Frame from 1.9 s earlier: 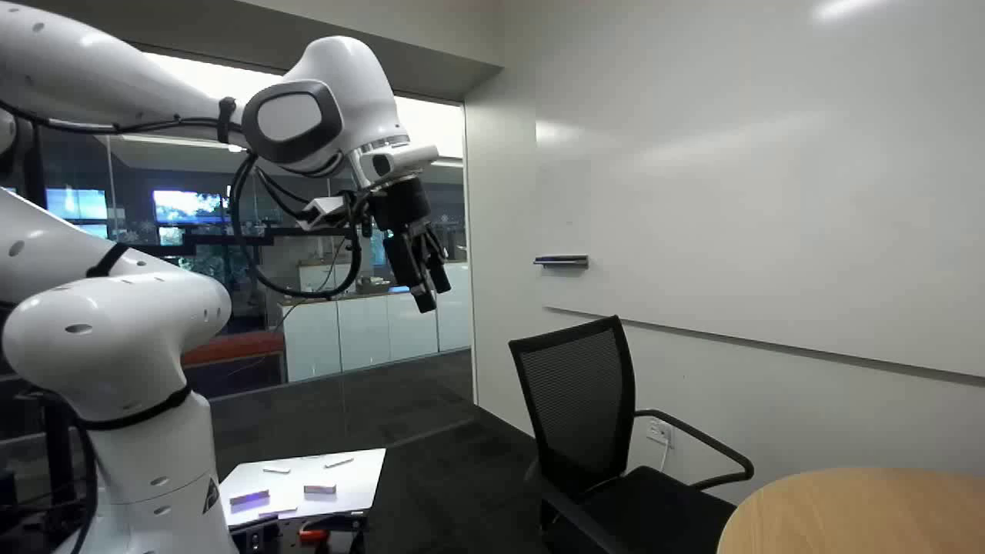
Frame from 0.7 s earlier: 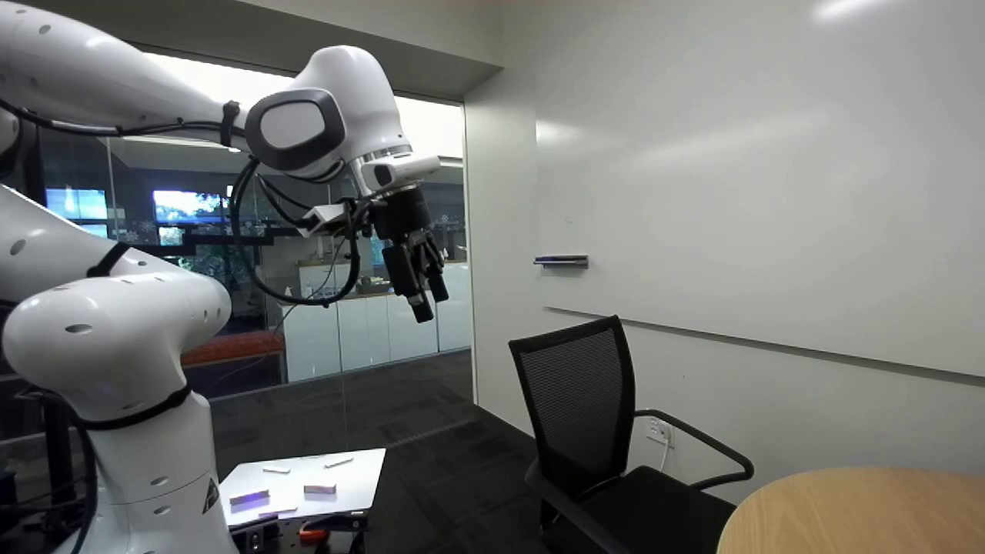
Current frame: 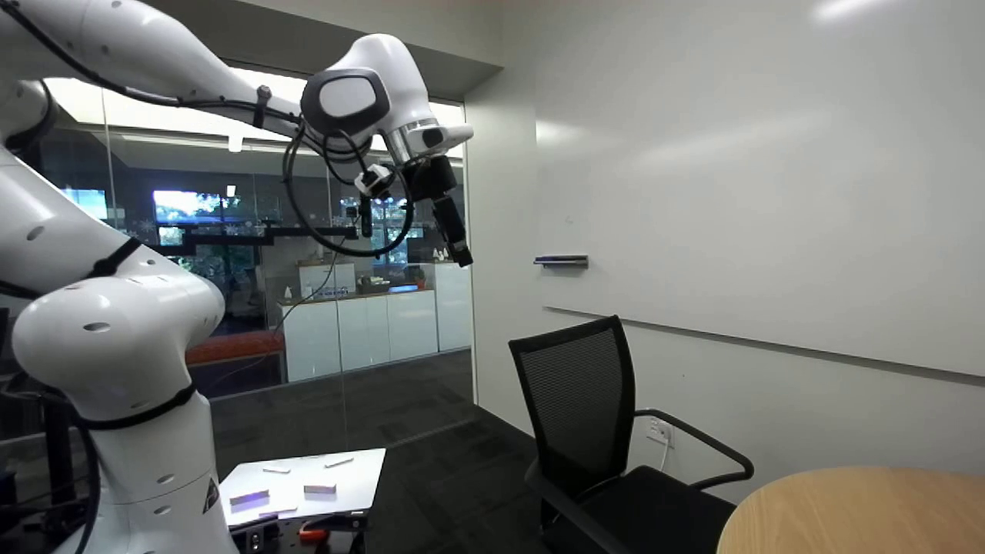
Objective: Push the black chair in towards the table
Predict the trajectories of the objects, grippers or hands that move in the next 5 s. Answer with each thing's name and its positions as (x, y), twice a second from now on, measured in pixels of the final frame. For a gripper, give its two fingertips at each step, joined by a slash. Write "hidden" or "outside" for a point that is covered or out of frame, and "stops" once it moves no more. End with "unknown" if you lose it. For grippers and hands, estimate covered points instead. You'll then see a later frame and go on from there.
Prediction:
gripper: (469, 265)/(462, 261) (496, 250)/(476, 251) (518, 254)/(491, 255) (521, 254)/(494, 254) (516, 264)/(488, 265) (525, 277)/(496, 278) (517, 300)/(490, 299) (532, 315)/(505, 316) (539, 326)/(512, 327) (544, 336)/(519, 338) (535, 349)/(524, 349)

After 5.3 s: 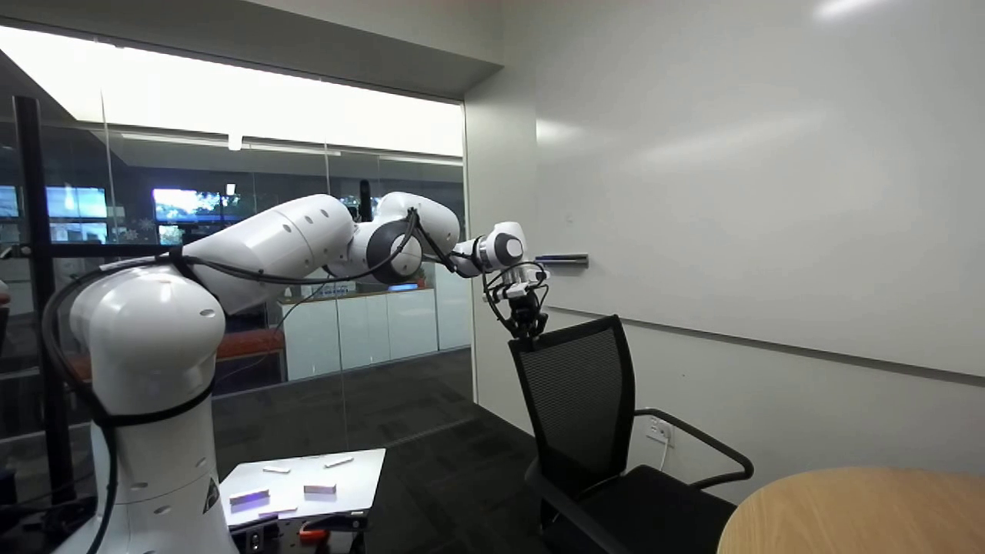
black mesh office chair: (606, 459) (607, 459) (615, 459) (634, 462) (640, 462) (656, 463) (681, 467) (709, 472) (737, 478) (749, 482) (738, 483)
gripper: (534, 349)/(530, 350) (535, 351)/(533, 351) (544, 360)/(543, 360) (560, 363)/(559, 362) (566, 362)/(565, 361) (582, 363)/(581, 362) (616, 371)/(615, 370) (647, 381)/(645, 380) (677, 394)/(675, 393) (687, 401)/(685, 399) (680, 404)/(673, 396)

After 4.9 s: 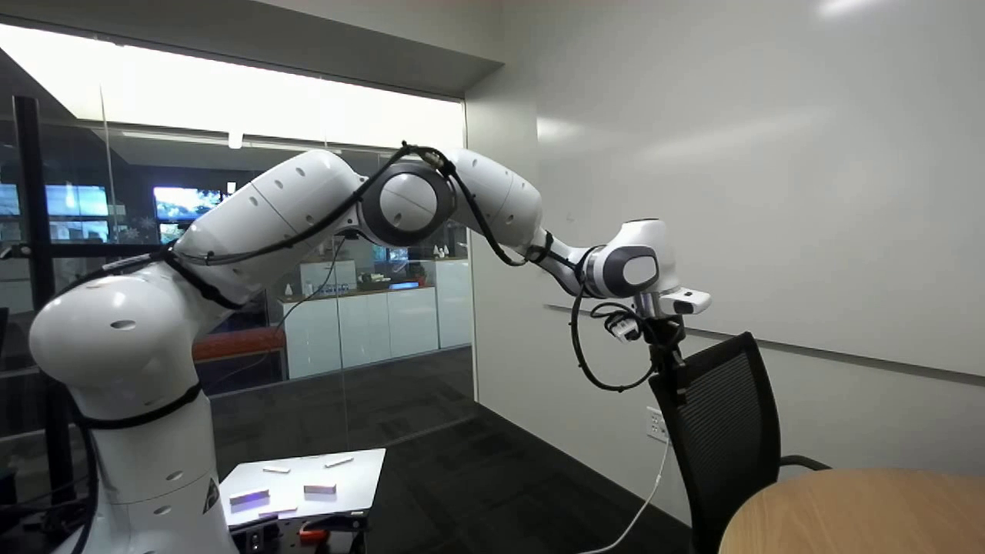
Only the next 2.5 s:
gripper: (681, 404)/(675, 398) (666, 380)/(646, 366) (613, 336)/(585, 327) (583, 276)/(562, 272) (555, 257)/(548, 252) (542, 262)/(538, 255)

